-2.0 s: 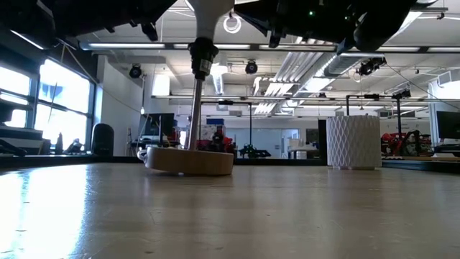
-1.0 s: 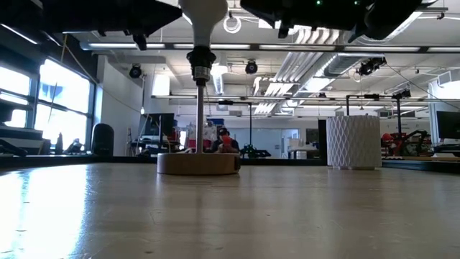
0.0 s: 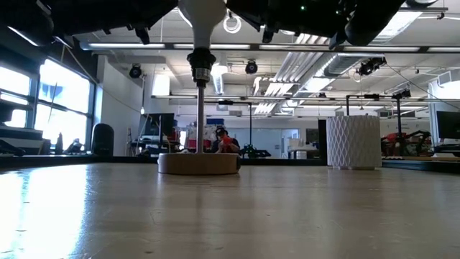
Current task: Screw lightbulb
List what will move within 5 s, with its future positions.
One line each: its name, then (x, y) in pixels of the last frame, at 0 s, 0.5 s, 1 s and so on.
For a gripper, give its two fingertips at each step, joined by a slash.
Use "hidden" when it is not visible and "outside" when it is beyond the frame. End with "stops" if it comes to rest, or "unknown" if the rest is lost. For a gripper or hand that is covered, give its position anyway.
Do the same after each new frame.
white light bulb: (203, 14) (203, 16) (203, 17) (203, 17) (208, 30) (207, 38) (201, 34) (199, 30) (201, 25) (202, 19) (203, 13)
robot's left gripper: (180, 1)/(180, 1) outside (180, 16)/(180, 16) (183, 14)/(183, 14) (182, 6)/(182, 6) (183, 8)/(183, 8) (181, 76)/(181, 76) (190, 105)/(197, 102) (197, 89)/(206, 84) (203, 82)/(208, 77) (207, 68)/(210, 59)
robot's right gripper: (226, 6)/(226, 6) (230, 25)/(230, 25) outside (226, 7)/(226, 7) (223, 22)/(223, 22) (225, 31)/(225, 31) (223, 63)/(224, 65) (213, 93)/(220, 98) (211, 93)/(217, 98) (216, 76)/(221, 83) (237, 32)/(238, 42)

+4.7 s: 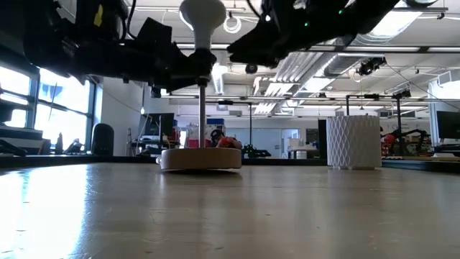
white light bulb: (203, 17) (204, 10) (205, 5) stops
robot's left gripper: (205, 78)/(209, 71) (212, 68)/(214, 59) (203, 101)/(205, 91) (163, 69)/(167, 65) outside outside outside outside outside outside outside
robot's right gripper: (227, 53)/(229, 61) (237, 32)/(238, 43) (242, 36)/(242, 45) (255, 23)/(257, 31) outside outside outside outside (232, 11)/(233, 11) outside outside

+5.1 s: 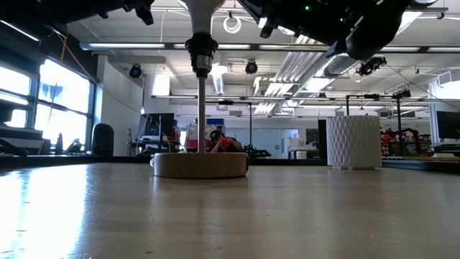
white light bulb: (203, 6) (208, 7) (209, 8) (210, 9) (211, 10) (209, 12) (208, 14) (208, 15) (210, 15) (207, 18) (199, 23)
lamp with round wooden base: (201, 118) (203, 119) (205, 120) (207, 120) (209, 121) (207, 121) (206, 122) (204, 122) (202, 122) (197, 123) (194, 124)
robot's left gripper: outside outside outside (185, 4)/(185, 4) outside outside (182, 23)/(182, 23) (185, 19)/(185, 19) (191, 12)/(191, 12) (191, 3)/(191, 3) (184, 17)/(184, 17)
robot's right gripper: outside (229, 10)/(229, 10) outside outside outside (233, 23)/(233, 24) (244, 3)/(244, 4) outside (232, 9)/(232, 9) (234, 27)/(235, 27) (232, 7)/(232, 7)

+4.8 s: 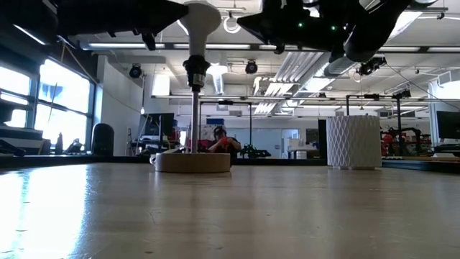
robot's left gripper: (190, 9)/(190, 9) (172, 16)/(172, 16) (181, 14)/(181, 14) (183, 5)/(183, 5) (167, 13)/(167, 13) (178, 24)/(178, 24) (183, 16)/(183, 16) (179, 17)/(179, 17) (173, 21)/(173, 21) (183, 22)/(183, 22) (185, 12)/(185, 12)
robot's right gripper: (237, 23)/(237, 23) (219, 2)/(219, 2) (219, 15)/(219, 15) (223, 31)/(223, 32) (224, 18)/(224, 19) (217, 11)/(217, 11) (220, 25)/(220, 25) (229, 30)/(229, 30) (242, 12)/(242, 12) (222, 11)/(222, 11) (220, 26)/(220, 26)

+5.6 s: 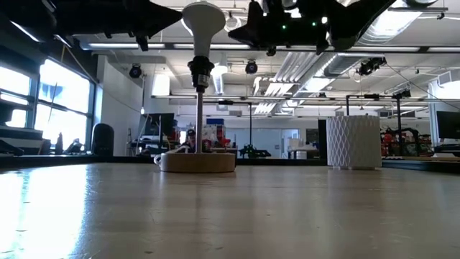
robot's left gripper: (183, 16)/(183, 16) (171, 19)/(171, 19) (184, 13)/(184, 13) (182, 16)/(182, 16) (178, 21)/(178, 21) (183, 7)/(183, 7) (174, 19)/(174, 19) (182, 9)/(182, 9) (179, 26)/(179, 26) (179, 18)/(179, 18) (184, 9)/(184, 9)
robot's right gripper: (229, 35)/(229, 35) (225, 8)/(225, 8) (224, 31)/(224, 31) (233, 43)/(233, 43) (228, 12)/(228, 12) (230, 35)/(230, 35) (227, 12)/(227, 12) (226, 33)/(226, 33) (230, 32)/(230, 32) (226, 22)/(226, 22) (223, 34)/(223, 34)

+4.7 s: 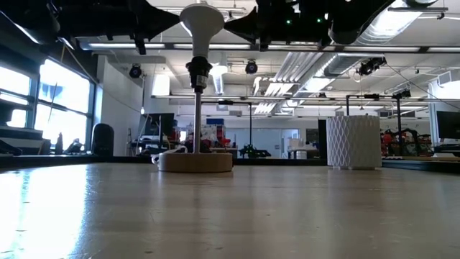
white light bulb: (201, 25) (200, 25) (199, 24) (198, 25) (196, 27) (195, 28) (194, 29) (195, 29) (197, 28) (190, 30) (191, 31)
lamp with round wooden base: (196, 124) (196, 124) (196, 124) (195, 125) (193, 125) (192, 126) (190, 126) stops
robot's left gripper: (182, 19)/(182, 19) (183, 4)/(183, 4) (174, 27)/(174, 27) (183, 17)/(183, 17) (180, 24)/(180, 24) (180, 22)/(180, 22) (181, 4)/(181, 4) (171, 30)/(171, 30) (180, 14)/(180, 14) (178, 13)/(178, 13) (171, 28)/(171, 28)
robot's right gripper: (223, 26)/(223, 26) (230, 41)/(230, 41) (234, 9)/(234, 9) (225, 30)/(225, 30) (230, 28)/(230, 28) (224, 15)/(224, 15) (226, 34)/(226, 34) (224, 11)/(224, 11) (220, 21)/(220, 21) (222, 26)/(222, 26) (207, 15)/(207, 15)

